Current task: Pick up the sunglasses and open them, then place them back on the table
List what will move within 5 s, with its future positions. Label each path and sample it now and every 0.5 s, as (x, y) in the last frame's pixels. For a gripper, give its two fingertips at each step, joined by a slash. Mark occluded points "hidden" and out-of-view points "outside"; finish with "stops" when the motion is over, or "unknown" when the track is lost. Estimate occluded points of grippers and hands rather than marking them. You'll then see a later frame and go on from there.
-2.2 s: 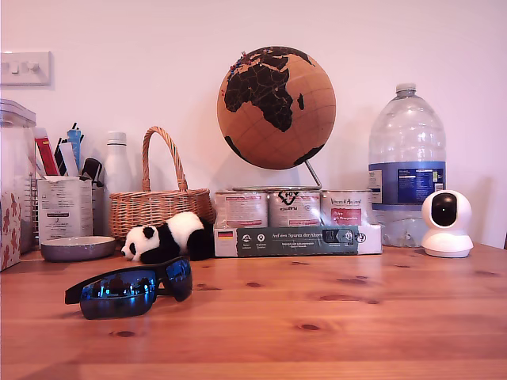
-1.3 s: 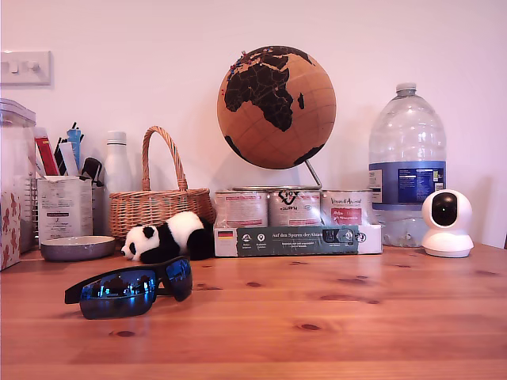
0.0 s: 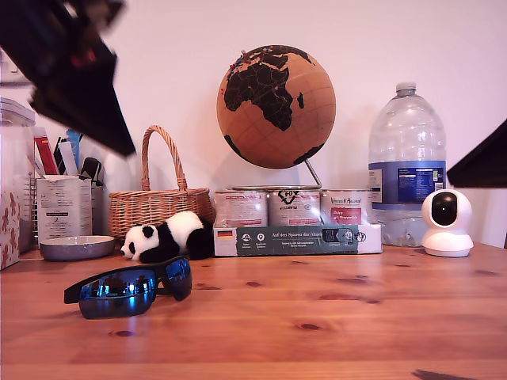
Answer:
black sunglasses with blue lenses: (128, 287) (128, 287) (128, 287) (131, 287) (135, 286) (139, 285) (149, 285) (183, 249) (220, 217) (232, 215) (239, 208)
robot's left gripper: (130, 148)/(130, 148) (145, 206)/(158, 204) (147, 262)/(162, 263) (155, 268)/(169, 270) (154, 297)/(167, 300) (162, 297)/(168, 298) (168, 300)/(170, 301) (176, 267)/(176, 269) (203, 230)/(197, 232) (191, 237)/(181, 238) (220, 221)/(215, 222)
robot's right gripper: (450, 178)/(451, 179) (446, 185)/(447, 185) (446, 185)/(447, 185) (446, 185)/(447, 185) (446, 185)/(447, 185) (447, 185)/(447, 185) (451, 199)/(451, 199) (435, 178)/(436, 178) (438, 162)/(439, 162) (419, 198)/(419, 198) (408, 194)/(409, 194)

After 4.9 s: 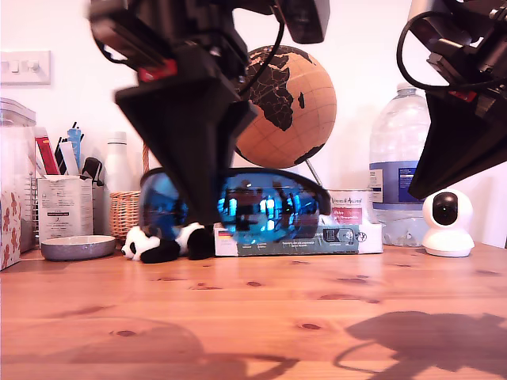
black sunglasses with blue lenses: (234, 206) (255, 216) (237, 267) (231, 246) (243, 224) (267, 213) (288, 204) (293, 205) (290, 207) (286, 213) (286, 214)
robot's left gripper: (214, 223)/(208, 223) (247, 234)/(243, 238) (224, 291)/(218, 298) (217, 230)/(211, 238) (223, 242)/(216, 251) (243, 225)/(235, 235) (260, 220)/(252, 230) (260, 222)/(252, 233) (256, 226)/(247, 237) (248, 232)/(239, 243) (248, 230)/(239, 241)
robot's right gripper: (411, 196)/(411, 196) (388, 178)/(389, 179) (333, 169)/(340, 173) (306, 168)/(312, 171) (271, 164)/(278, 165) (267, 194)/(275, 192) (268, 186)/(277, 182) (293, 182)/(302, 176) (303, 135)/(315, 130) (296, 149)/(303, 142) (287, 176)/(288, 160)

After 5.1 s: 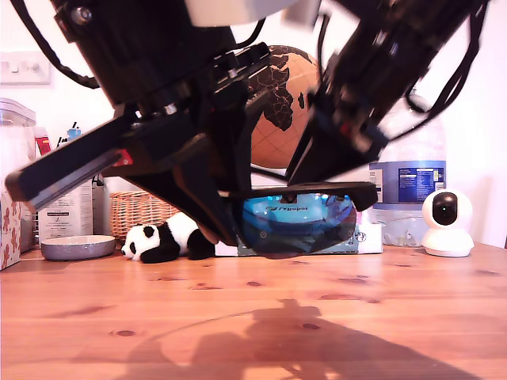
black sunglasses with blue lenses: (286, 215) (303, 208) (296, 207) (278, 210) (273, 203) (278, 198) (277, 198) (276, 200) (275, 202) (269, 202) (254, 204)
robot's left gripper: (247, 230)/(238, 241) (262, 225)/(251, 237) (250, 228)/(239, 239) (233, 226)/(223, 237) (249, 217)/(242, 227) (251, 217)/(244, 227) (251, 217)/(244, 226) (238, 223)/(230, 232) (240, 221)/(233, 231) (237, 221)/(230, 230) (240, 223)/(235, 232)
robot's right gripper: (286, 193)/(286, 176) (283, 175)/(287, 157) (304, 184)/(307, 165) (328, 200)/(335, 185) (289, 158)/(308, 168) (266, 146)/(287, 161) (271, 209)/(293, 212) (285, 207)/(307, 203) (330, 209)/(352, 203) (354, 203)/(378, 199) (341, 180)/(356, 177)

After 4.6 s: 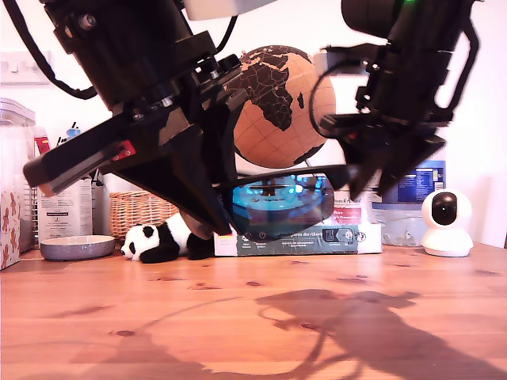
black sunglasses with blue lenses: (268, 202) (252, 204) (233, 206) (214, 214) (229, 259) (248, 299) (260, 310) (273, 321) stops
robot's left gripper: (236, 221)/(229, 230) (240, 223)/(235, 232) (238, 223)/(237, 230) (218, 237)/(216, 243) (217, 263)/(214, 270) (201, 318)/(189, 327) (191, 335)/(177, 341) (204, 324)/(160, 345) (204, 277)/(161, 301) (140, 220)/(122, 232) (168, 175)/(168, 175)
robot's right gripper: (351, 200)/(374, 195) (345, 180)/(358, 178) (370, 193)/(370, 193) (340, 64)/(341, 64) (362, 81)/(363, 81) (376, 77)/(377, 77) (366, 71)/(367, 71) (363, 70)/(363, 71) (363, 72)/(364, 72) (365, 76)/(366, 76) (416, 79)/(416, 79)

